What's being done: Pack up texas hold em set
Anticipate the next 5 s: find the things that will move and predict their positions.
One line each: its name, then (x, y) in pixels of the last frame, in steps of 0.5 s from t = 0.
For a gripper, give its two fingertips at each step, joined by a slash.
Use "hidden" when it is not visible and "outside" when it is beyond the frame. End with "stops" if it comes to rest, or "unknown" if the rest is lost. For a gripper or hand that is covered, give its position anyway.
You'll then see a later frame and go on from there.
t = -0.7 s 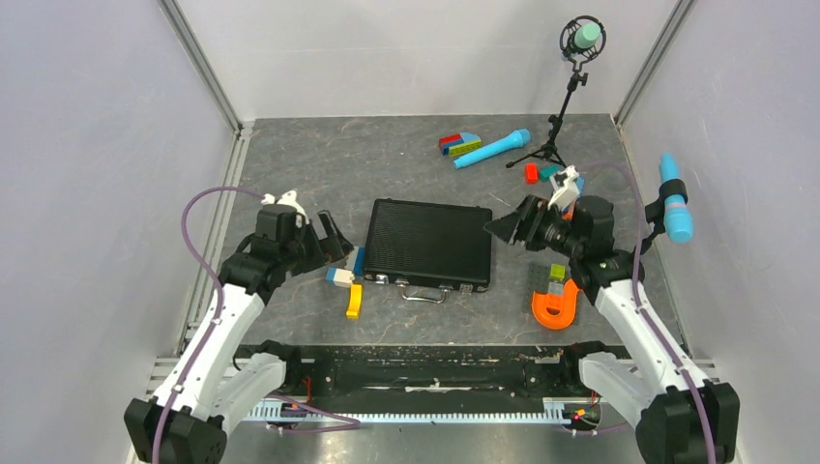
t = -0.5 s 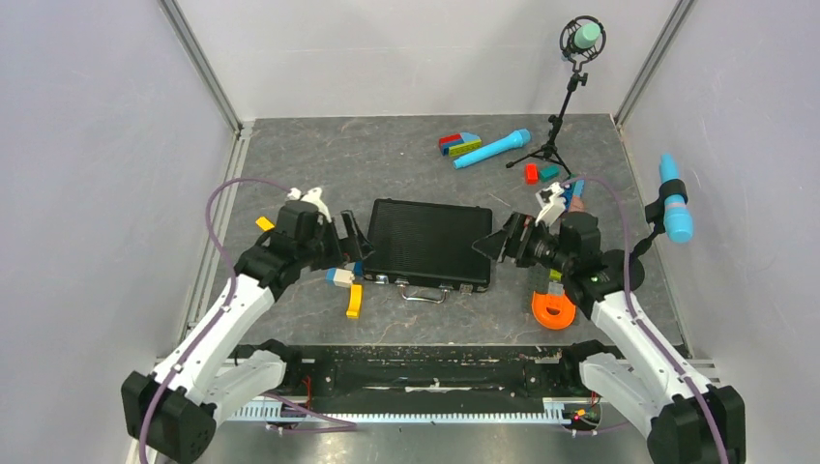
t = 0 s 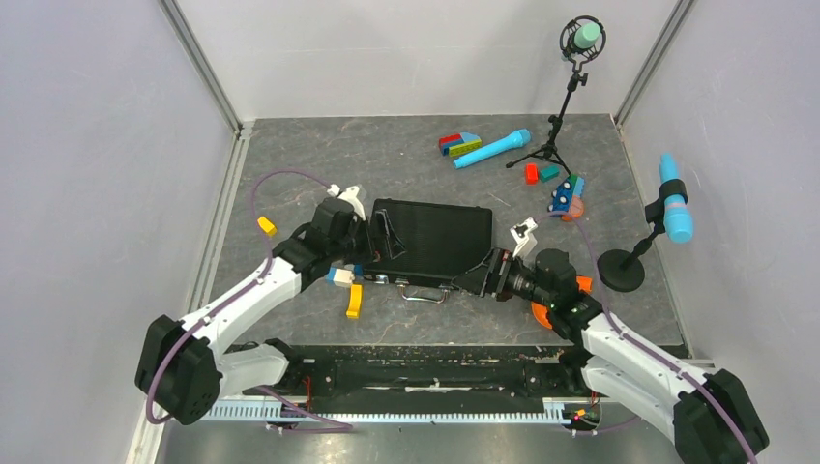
robot's left gripper: (374, 252)/(404, 248) (379, 256)/(408, 252) (381, 256)/(410, 251) (381, 256)/(410, 251) (381, 256)/(410, 251) (381, 256)/(410, 251) (381, 256)/(409, 251) (381, 266)/(407, 263) (391, 281)/(409, 279) (385, 294)/(404, 290) (379, 296)/(401, 290)
robot's right gripper: (453, 280)/(470, 282) (445, 282)/(459, 284) (447, 287)/(463, 290) (444, 289)/(458, 290) (444, 291)/(461, 290) (445, 293)/(463, 292) (456, 293)/(477, 297) (467, 293)/(493, 296) stops

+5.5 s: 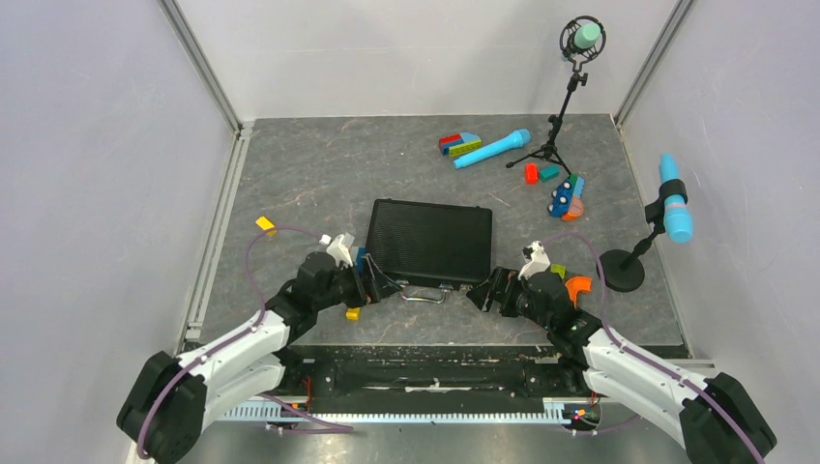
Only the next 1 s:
robot's left gripper: (380, 292)/(401, 288) (385, 289)/(406, 283) (356, 266)/(385, 259)
robot's right gripper: (468, 294)/(494, 296) (468, 294)/(494, 296) (480, 285)/(511, 286)

